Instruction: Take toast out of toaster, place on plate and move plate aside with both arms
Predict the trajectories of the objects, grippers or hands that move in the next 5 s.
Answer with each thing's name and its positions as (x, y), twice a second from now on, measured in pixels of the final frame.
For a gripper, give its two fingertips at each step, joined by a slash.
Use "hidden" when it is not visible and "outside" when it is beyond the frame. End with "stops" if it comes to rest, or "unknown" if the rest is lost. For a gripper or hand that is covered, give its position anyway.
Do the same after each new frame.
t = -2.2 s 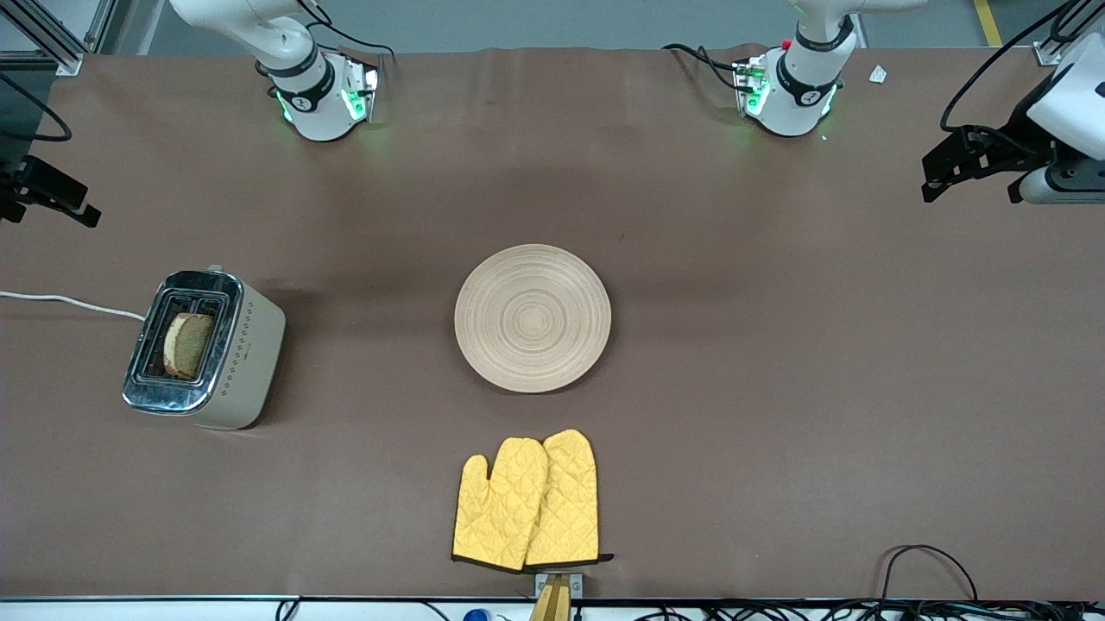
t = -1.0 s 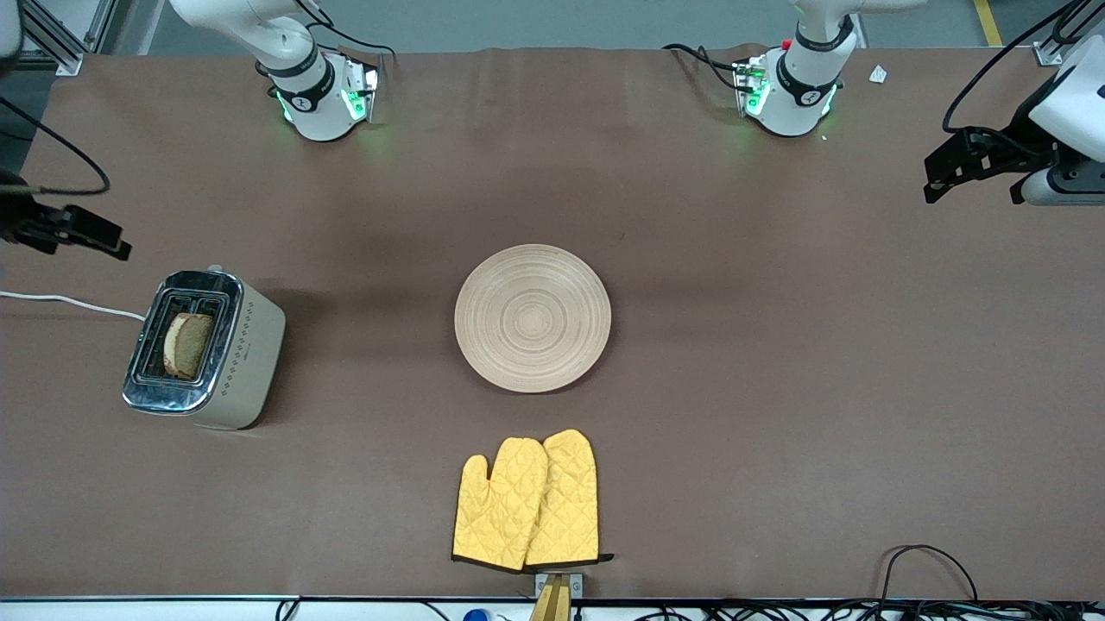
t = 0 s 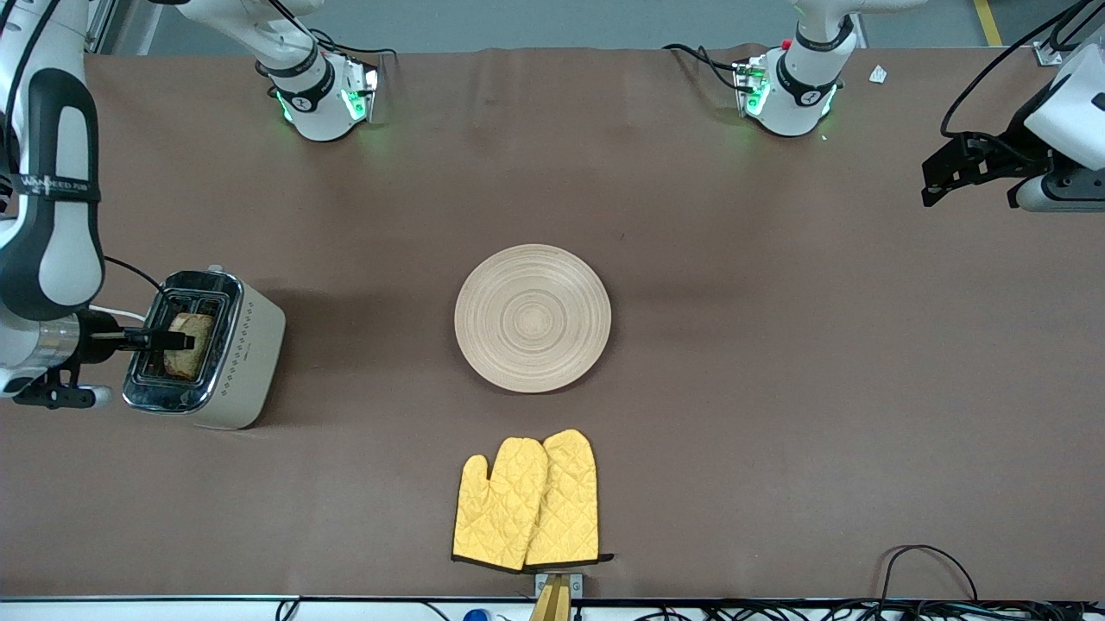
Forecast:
slice of toast: (190, 345) (190, 345) (211, 328) (313, 312) (450, 320) (505, 323) (494, 331) stops
robot's left gripper: (928, 201)/(1006, 202) (924, 205)/(1001, 206) (917, 207)/(994, 209) (915, 209)/(991, 211) (914, 211)/(990, 213) (857, 234)/(921, 243) (753, 289)/(796, 299) (649, 305)/(684, 320) (620, 306)/(641, 321) (601, 313)/(616, 323) (595, 313)/(605, 319)
robot's right gripper: (141, 340)/(188, 342) (168, 346)/(188, 346) (170, 334)/(175, 334) (294, 301)/(297, 300) (453, 329)/(455, 329) (473, 325)/(487, 327) (345, 333)/(393, 326) (230, 320)/(289, 315) (135, 307)/(197, 308) (53, 282)/(123, 285) (35, 284)/(104, 288)

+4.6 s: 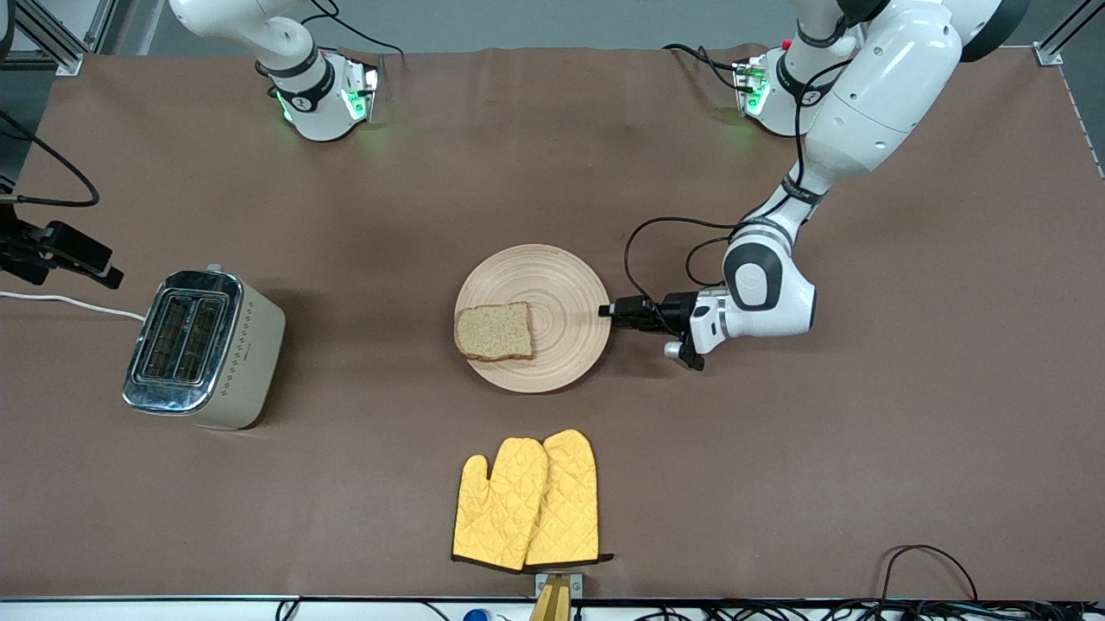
slice of toast: (494, 331) (494, 331) (494, 331) (513, 349) (551, 369) (670, 381) (749, 389) (759, 392) (769, 395) stops
round wooden plate: (532, 317) (532, 317) (532, 317) (553, 334) (592, 354) (709, 364) (787, 372) (794, 375) (801, 378) stops
robot's left gripper: (598, 313)/(611, 321) (595, 314)/(603, 318) (596, 316)/(598, 317) (599, 328)/(601, 330) (664, 349)/(666, 351) (795, 359)/(796, 360) (862, 360)/(862, 361) (871, 361)/(871, 362) (901, 360)/(901, 366) (975, 354)/(989, 360) (930, 314)/(984, 322)
robot's right gripper: (47, 279)/(117, 282) (33, 283)/(102, 287) (31, 257)/(101, 260) (38, 243)/(108, 244) (35, 240)/(106, 241) (34, 239)/(105, 241) (38, 240)/(109, 241) (38, 240)/(109, 241) (37, 239)/(109, 240) (24, 227)/(99, 230) (23, 228)/(98, 231)

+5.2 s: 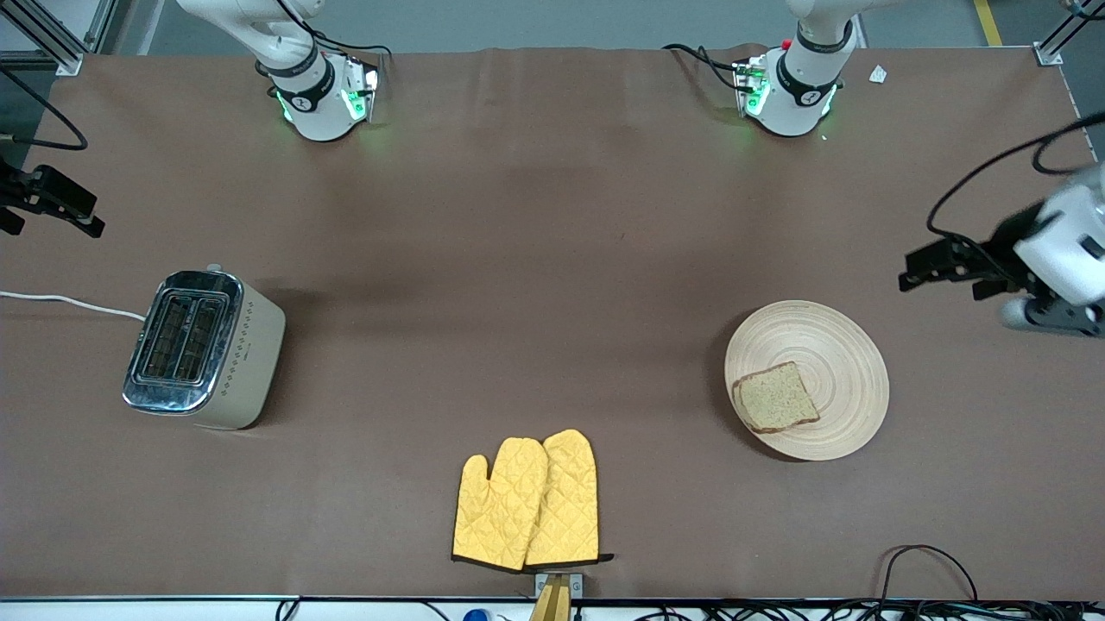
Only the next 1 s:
robot's left gripper: (904, 284)/(971, 292) (915, 236)/(994, 240) (902, 196)/(977, 200)

